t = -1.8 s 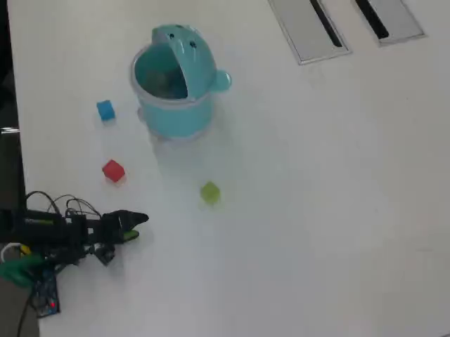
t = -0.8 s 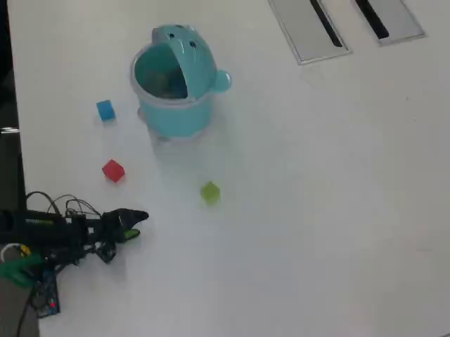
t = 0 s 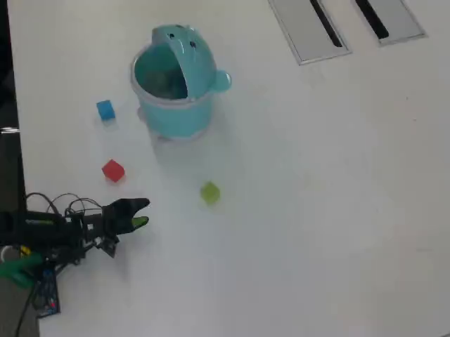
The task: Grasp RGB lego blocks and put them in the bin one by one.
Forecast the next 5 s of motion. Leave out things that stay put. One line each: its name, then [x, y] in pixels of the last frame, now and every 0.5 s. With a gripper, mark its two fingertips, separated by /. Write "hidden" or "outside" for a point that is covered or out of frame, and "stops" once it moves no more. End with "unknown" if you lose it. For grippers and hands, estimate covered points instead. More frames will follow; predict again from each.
gripper: [150, 203]/[148, 216] [146, 191]/[148, 203] [132, 172]/[139, 184] [124, 164]/[135, 179] [116, 159]/[129, 172] [105, 157]/[120, 168] [106, 177]/[119, 185] [101, 169]/[116, 176] [104, 168]/[119, 175] [106, 165]/[120, 172] [106, 164]/[120, 171]

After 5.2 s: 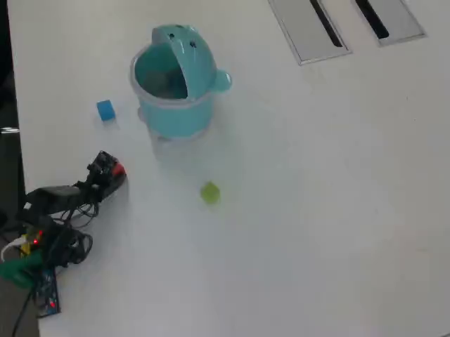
red block: [115, 170] [111, 140] [108, 111] [124, 83] [142, 66] [155, 76] [166, 93] stops
gripper: [109, 163]/[121, 170] [112, 152]/[121, 158] [105, 108]/[116, 115] [124, 73]/[135, 80] [142, 50]/[153, 56] [149, 57]/[161, 64] [159, 77]/[173, 87] [180, 124]/[190, 136] [186, 166]/[194, 178] [195, 184]/[203, 197] [201, 186]/[209, 199]

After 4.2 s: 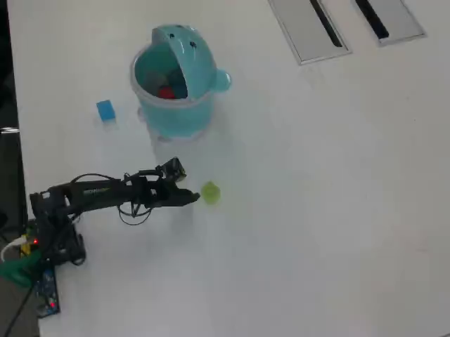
green block: [210, 193] [210, 193] [210, 193] [213, 194] [216, 194] [208, 180] [178, 143] [149, 113] [130, 89] [147, 90] [176, 101]
gripper: [190, 177]/[198, 190] [197, 186]/[204, 199] [205, 188]/[212, 201] [213, 188]/[220, 201] [220, 190]/[224, 199] [217, 175]/[221, 184] [188, 136]/[194, 145] [138, 98]/[148, 105] [126, 75]/[137, 81] [147, 58]/[157, 63] [156, 62]/[169, 67]

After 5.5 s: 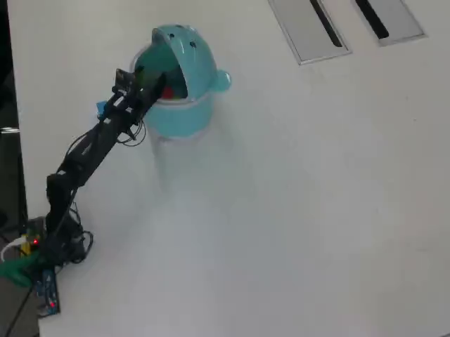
blue block: [105, 110] [105, 110] [105, 110] [105, 110] [105, 110] [105, 110] [105, 110] [105, 110] [106, 110] [106, 110] [96, 109]
gripper: [147, 66]/[160, 71] [129, 89]/[141, 94] [109, 93]/[124, 98] [87, 116]/[102, 118] [79, 134]/[94, 134] [88, 125]/[102, 125] [101, 117]/[115, 118] [102, 111]/[115, 111] [102, 109]/[115, 109] [103, 107]/[113, 108] [93, 106]/[103, 106]

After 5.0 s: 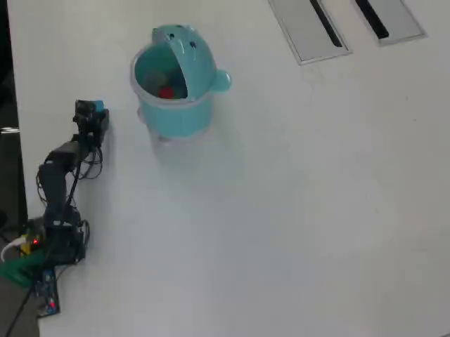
blue block: [96, 109] [102, 94] [110, 86] [125, 70] hidden hidden hidden hidden hidden hidden hidden
gripper: [93, 106]/[103, 106] [98, 90]/[109, 92] [107, 85]/[118, 88] [118, 59]/[129, 63] [155, 52]/[165, 56] [154, 52]/[169, 58] [147, 59]/[161, 65] [133, 59]/[148, 67] [132, 69]/[148, 81] [125, 77]/[143, 91] [121, 91]/[138, 107]

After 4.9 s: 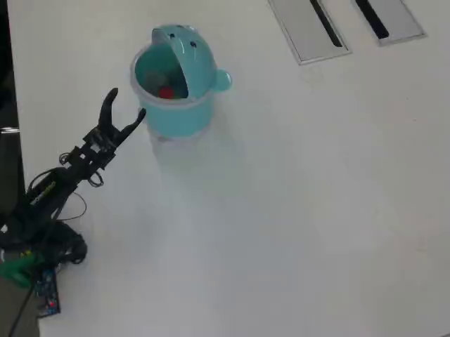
gripper: [121, 87]/[139, 103] [120, 107]/[136, 124] [140, 137]/[151, 152] [141, 159]/[152, 173] [137, 181]/[146, 193] [135, 187]/[145, 197] [148, 198]/[151, 209] [151, 215]/[145, 225] [150, 221]/[141, 231] stops

